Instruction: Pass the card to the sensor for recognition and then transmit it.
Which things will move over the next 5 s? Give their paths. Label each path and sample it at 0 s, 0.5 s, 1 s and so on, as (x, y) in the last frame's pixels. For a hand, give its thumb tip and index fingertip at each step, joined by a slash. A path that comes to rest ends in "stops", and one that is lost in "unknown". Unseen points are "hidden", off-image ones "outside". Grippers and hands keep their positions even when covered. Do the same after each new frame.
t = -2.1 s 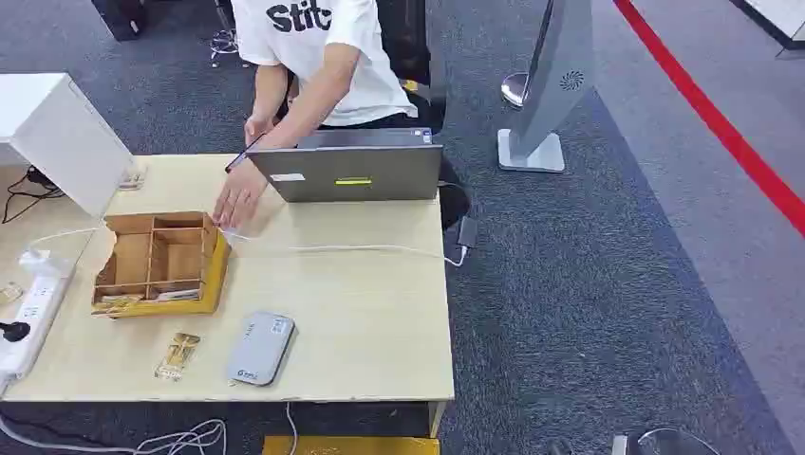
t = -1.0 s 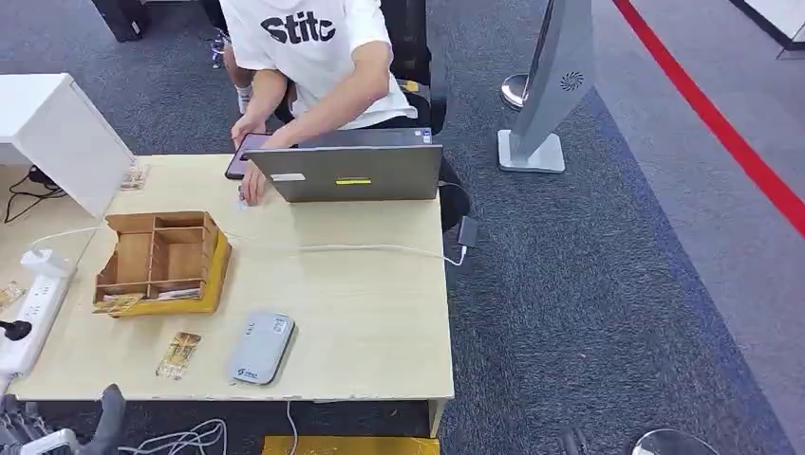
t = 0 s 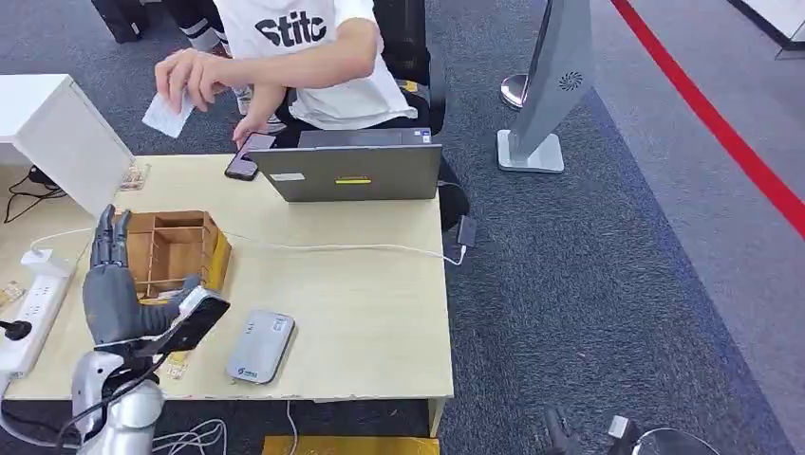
white card: (167, 113) (171, 197) (167, 215) (161, 205) (159, 204) (187, 266) (216, 328) (233, 364) (195, 297) (142, 232) (129, 209)
left robot hand: (194, 278)/(127, 211) (190, 243)/(157, 170) (161, 227)/(162, 170) (157, 210)/(159, 192) (157, 209)/(157, 192) (186, 272)/(186, 256) (215, 334)/(214, 320) (230, 373)/(229, 358) (189, 311)/(189, 293) (139, 242)/(138, 227) (128, 220)/(127, 202)
right robot hand: (552, 408)/(536, 445) (546, 403)/(530, 441) (542, 401)/(526, 437) (540, 400)/(523, 436) (538, 400)/(523, 436) (547, 407)/(531, 442) (556, 414)/(539, 447) (561, 418)/(544, 450) (551, 410)/(535, 444) (538, 398)/(524, 434) (529, 389)/(518, 427)
human hand on the left: (240, 134)/(238, 147) outside (235, 129)/(233, 140) outside outside outside outside (243, 138)/(239, 149) (246, 137)/(239, 146) (226, 146)/(213, 162) (158, 184)/(130, 202)
human hand on the right: (163, 94)/(166, 104) (163, 173)/(186, 186) (163, 191)/(185, 205) (153, 184)/(175, 196) (185, 141)/(189, 151) (205, 148)/(207, 159) (224, 155)/(225, 167) (241, 159)/(238, 172) (244, 153)/(236, 166) (247, 156)/(244, 168) (252, 174)/(251, 185)

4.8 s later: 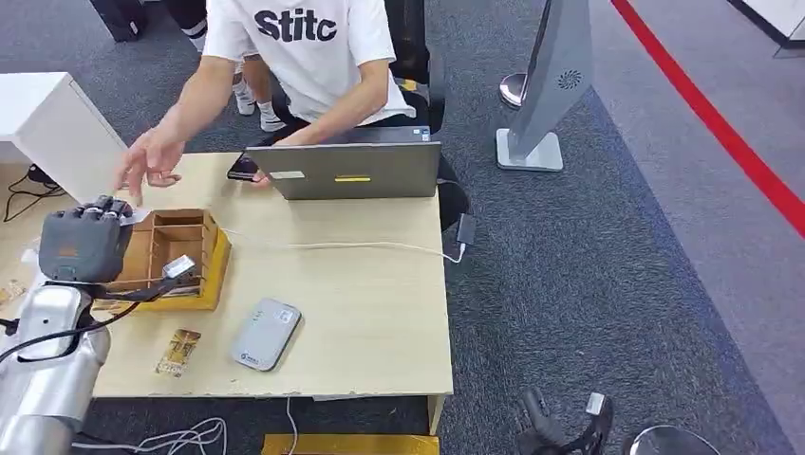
white card: (128, 216) (130, 199) (154, 198) (168, 197) stops
left robot hand: (128, 224)/(128, 209) (128, 214)/(125, 191) (136, 228)/(128, 177) (163, 259)/(157, 199) (185, 298)/(186, 246) (159, 310)/(162, 250) (142, 315)/(146, 249) (149, 313)/(151, 246) (169, 314)/(171, 249) (183, 311)/(186, 253) (177, 300)/(180, 260)
human hand on the left: (177, 178)/(136, 205) (130, 191)/(121, 197) (151, 190)/(139, 199) (194, 174)/(179, 183) (240, 149)/(223, 158) (239, 149)/(223, 157) (237, 149)/(222, 156) (234, 149)/(223, 158) (235, 147)/(226, 159) (236, 149)/(227, 160) (238, 153)/(230, 164)
human hand on the right: (254, 172)/(254, 184) (248, 177)/(245, 187) (246, 167)/(243, 177) (245, 159)/(239, 172) (246, 157)/(235, 173) (246, 157)/(234, 171) (247, 157)/(235, 171) (247, 157)/(238, 172) (247, 157)/(240, 173) (248, 160)/(244, 176) (253, 166)/(252, 183)

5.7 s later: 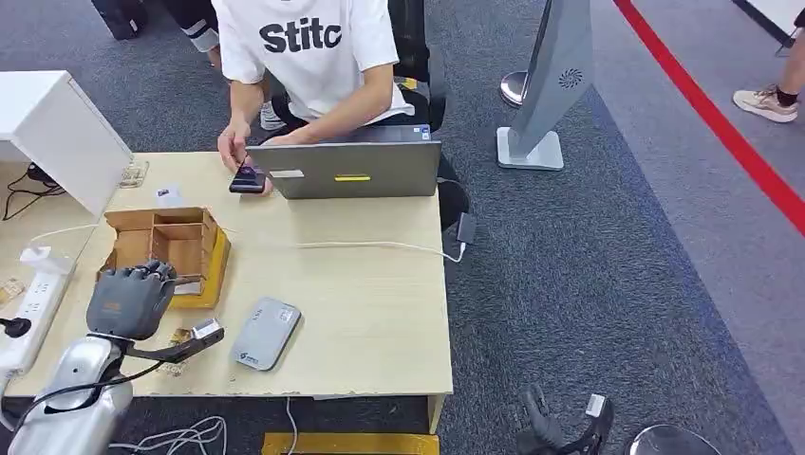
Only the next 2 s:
gold patterned card: hidden (121, 189) (114, 185) (124, 150) (132, 157)
left robot hand: (170, 285)/(171, 269) (146, 227)/(147, 212) (122, 193)/(121, 179) (126, 218)/(104, 174) (135, 288)/(65, 236)
human hand on the left: (241, 158)/(235, 170) (224, 150)/(215, 164) (153, 165)/(154, 176) (114, 143)/(113, 148) (138, 149)/(123, 155)
human hand on the right: (260, 175)/(263, 192) (323, 94)/(327, 126) (404, 88)/(409, 111) (440, 140)/(449, 151) (443, 164)/(454, 177)

